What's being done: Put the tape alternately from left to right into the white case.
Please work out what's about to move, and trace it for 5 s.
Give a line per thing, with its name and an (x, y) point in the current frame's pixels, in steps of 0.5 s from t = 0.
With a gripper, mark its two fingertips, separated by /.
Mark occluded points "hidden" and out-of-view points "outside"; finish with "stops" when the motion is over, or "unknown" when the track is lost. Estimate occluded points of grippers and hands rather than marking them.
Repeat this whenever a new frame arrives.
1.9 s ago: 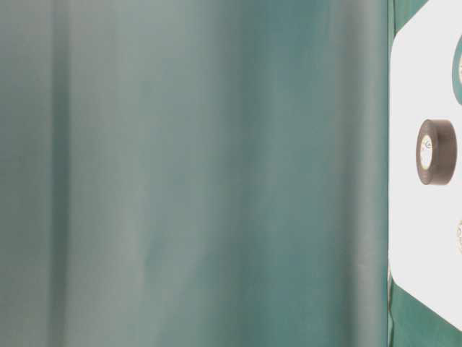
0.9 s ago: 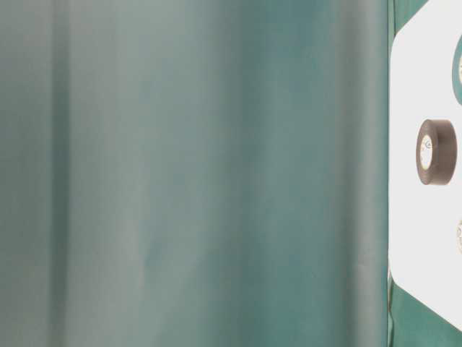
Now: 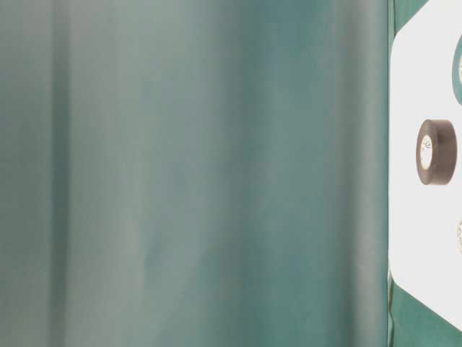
red tape roll: hidden hidden hidden hidden hidden (430, 273) (404, 251) (388, 232) (393, 232) (422, 233) (437, 233)
left gripper: outside outside outside outside outside (419, 270)/(411, 260) (397, 250)/(391, 243) (385, 234)/(381, 230) (391, 234)/(387, 231) (398, 235)/(388, 232) (388, 285)/(370, 281)

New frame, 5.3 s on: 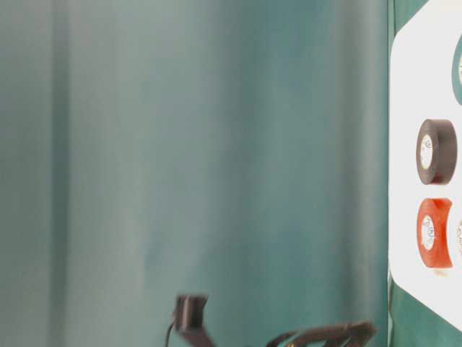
right gripper: outside outside outside outside outside outside (377, 6)/(344, 62) (412, 77)/(388, 118) (447, 149)/(431, 174) (461, 180)/(454, 195) (461, 181)/(461, 192)

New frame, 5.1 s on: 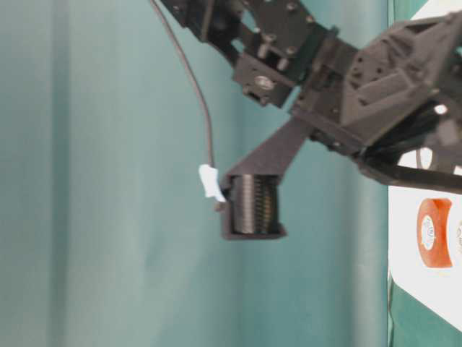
yellow tape roll: hidden hidden hidden hidden hidden hidden (380, 153) (402, 125) (423, 97) (437, 79) (438, 79)
right gripper: (461, 181)/(461, 192) outside outside outside outside outside (400, 166)/(390, 165) (408, 137)/(396, 137) (415, 107)/(403, 109) (419, 88)/(407, 91) (395, 68)/(381, 70)

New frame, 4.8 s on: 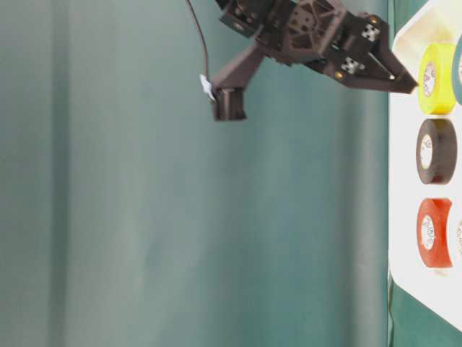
left gripper: outside outside outside outside outside outside (461, 43)/(439, 30) (461, 28)/(458, 8) outside outside outside
right gripper: (417, 86)/(407, 90) (359, 39)/(338, 39) outside outside outside outside outside outside outside outside outside

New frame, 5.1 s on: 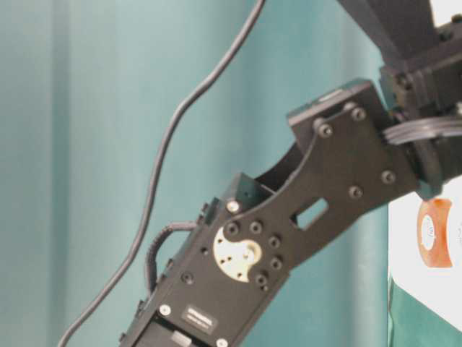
blue tape roll: hidden hidden hidden (459, 57) (446, 96) (434, 124) (430, 137) (450, 142) (457, 144) stops
left gripper: outside outside outside (461, 60)/(460, 45) (461, 109)/(452, 96) (459, 129)/(440, 122) (458, 138)/(435, 133) (461, 142)/(435, 134) (445, 179)/(415, 168) (424, 225)/(390, 211) (383, 292)/(354, 273)

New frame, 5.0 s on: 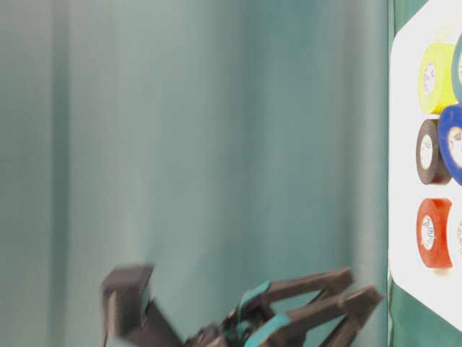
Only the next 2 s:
left gripper: (382, 295)/(353, 275) (325, 330)/(305, 312) (297, 346)/(287, 343) outside outside

